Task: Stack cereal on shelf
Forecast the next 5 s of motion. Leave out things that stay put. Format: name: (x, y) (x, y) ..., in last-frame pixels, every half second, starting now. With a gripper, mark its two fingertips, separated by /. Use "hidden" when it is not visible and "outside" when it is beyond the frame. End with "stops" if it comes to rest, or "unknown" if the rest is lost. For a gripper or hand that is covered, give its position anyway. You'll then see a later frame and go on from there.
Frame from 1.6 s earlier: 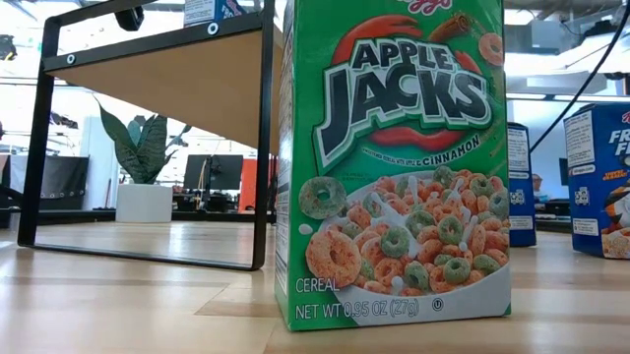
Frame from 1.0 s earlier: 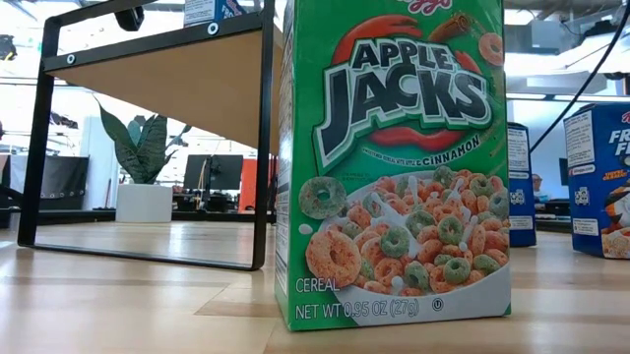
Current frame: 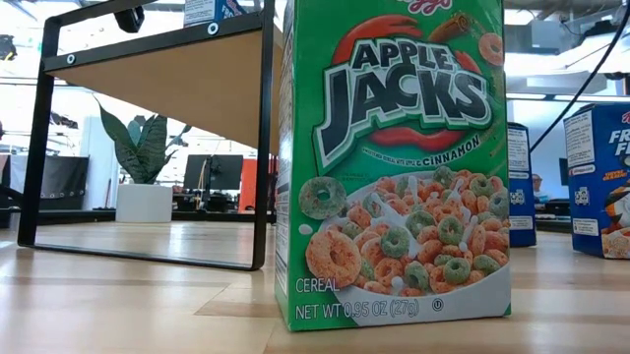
right gripper: outside outside outside outside outside outside (489, 103)/(463, 108) (494, 123)/(472, 127) outside outside outside

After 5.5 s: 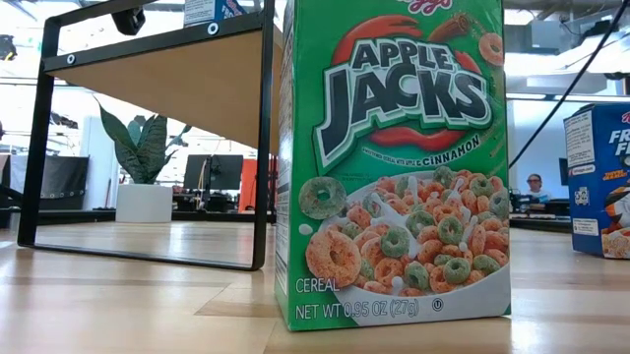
blue Frosted Flakes cereal box: hidden (309, 4) (305, 12) (304, 12) (302, 12) (300, 12) (293, 12) (286, 13) (284, 14) (280, 16) (279, 17)

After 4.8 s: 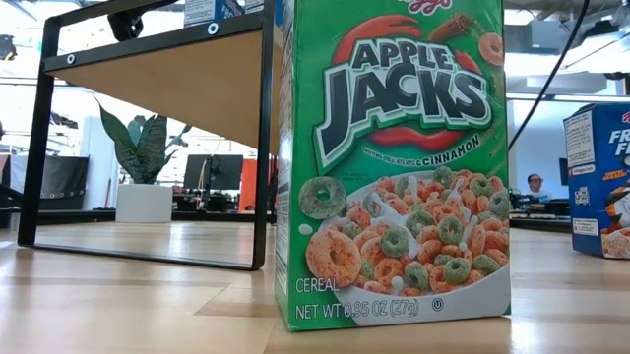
green Apple Jacks cereal box: (394, 155) (394, 155) (394, 155) (394, 155) (394, 155) (367, 153) (350, 151) stops

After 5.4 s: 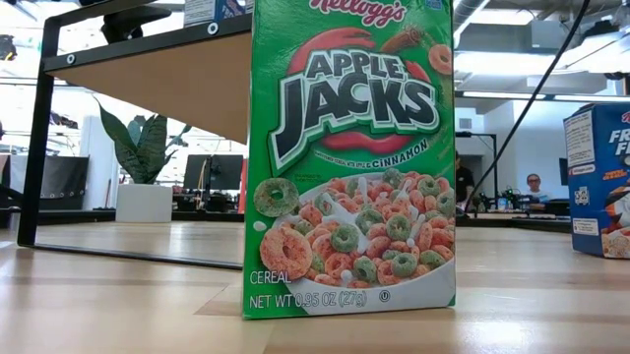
green Apple Jacks cereal box: (350, 151) (350, 151) (352, 151) (353, 151) (351, 150) (360, 146) (380, 99) (393, 21) (373, 40) (367, 49) (362, 58)
left gripper: (171, 11)/(171, 14) (171, 11)/(171, 14) (171, 11)/(171, 14) (171, 11)/(171, 14) (171, 11)/(171, 14) (171, 11)/(171, 14) (172, 11)/(172, 14) (173, 13)/(173, 15) (175, 21)/(175, 24) (176, 27)/(176, 30) (176, 30)/(176, 33)
right gripper: outside outside outside (373, 13)/(363, 28) (372, 2)/(362, 20) (378, 6)/(367, 23) (386, 14)/(374, 28) outside (384, 22)/(362, 20) (385, 26)/(361, 22) (379, 34)/(355, 30)

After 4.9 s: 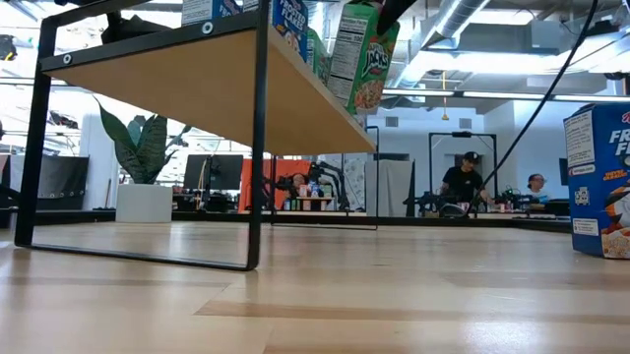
green Apple Jacks cereal box: (362, 58) (359, 58) (353, 59) (348, 57) (344, 60) (341, 69) stops
right gripper: (379, 34)/(355, 30) (377, 33)/(353, 29) (370, 31)/(345, 29) (364, 30)/(340, 28) (358, 29)/(334, 26) (353, 29)/(326, 24) (344, 29)/(321, 22) outside outside outside (374, 66)/(370, 63)

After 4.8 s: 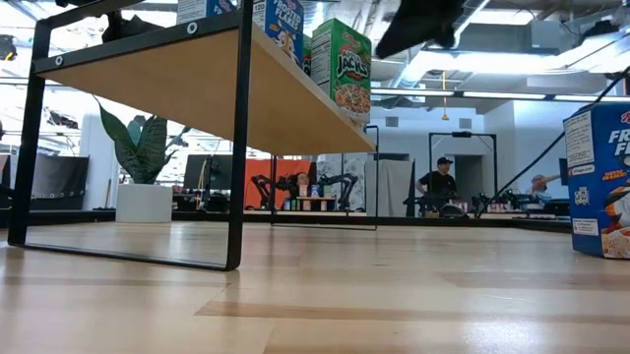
green Apple Jacks cereal box: (341, 70) (333, 70) (326, 71) (315, 67) stops
blue Frosted Flakes cereal box: (612, 181) (612, 181) (612, 181) (612, 181) (612, 181) (612, 181) (612, 181) (612, 181) (614, 180) (601, 159) (471, 61)
right gripper: (380, 56)/(376, 53) (365, 80)/(361, 77) (349, 104)/(345, 100) (344, 86)/(340, 83) (348, 42)/(345, 39) (504, 49)/(490, 47) (581, 88)/(571, 86) (623, 112)/(595, 117) (628, 124)/(595, 127) (606, 107)/(584, 107) outside

